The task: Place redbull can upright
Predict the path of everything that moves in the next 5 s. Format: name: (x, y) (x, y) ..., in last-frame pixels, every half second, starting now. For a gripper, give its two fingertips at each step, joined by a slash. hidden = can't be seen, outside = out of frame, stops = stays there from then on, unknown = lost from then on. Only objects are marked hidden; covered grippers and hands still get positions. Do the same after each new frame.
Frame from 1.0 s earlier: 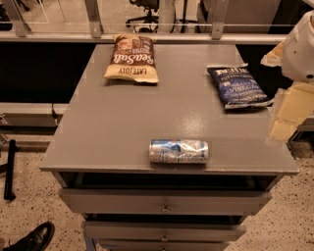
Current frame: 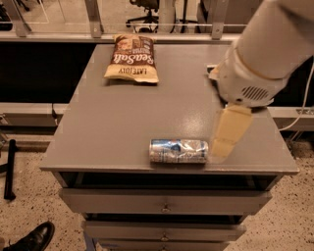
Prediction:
silver and blue Red Bull can: (179, 151) (179, 151) (179, 151) (179, 151) (179, 151) (179, 145) (179, 138) (178, 126) (175, 103) (172, 101) (169, 98)
robot gripper with yellow fingers: (214, 161)/(210, 76) (189, 175)/(188, 89) (163, 189)/(165, 102) (152, 190)/(154, 111) (150, 180)/(153, 118) (149, 165)/(153, 116) (149, 149)/(153, 115) (147, 130)/(151, 105) (145, 101)/(148, 78) (148, 94)/(151, 72) (151, 87)/(154, 65)

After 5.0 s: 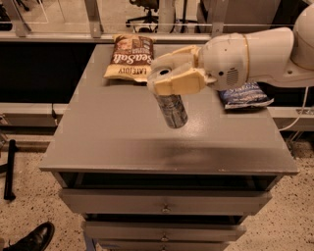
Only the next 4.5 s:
silver and blue Red Bull can: (169, 98) (167, 103) (167, 110) (166, 117) (165, 123) (166, 124) (168, 125) (170, 126) (171, 125) (172, 125)
robot gripper with yellow fingers: (151, 87)/(154, 65) (152, 90)/(156, 69) (153, 99)/(157, 77) (153, 107)/(158, 85) (154, 111)/(158, 90) (155, 113)/(161, 91) (162, 128)/(173, 86) (179, 142)/(191, 80) (208, 141)/(212, 78) (235, 135)/(239, 73)

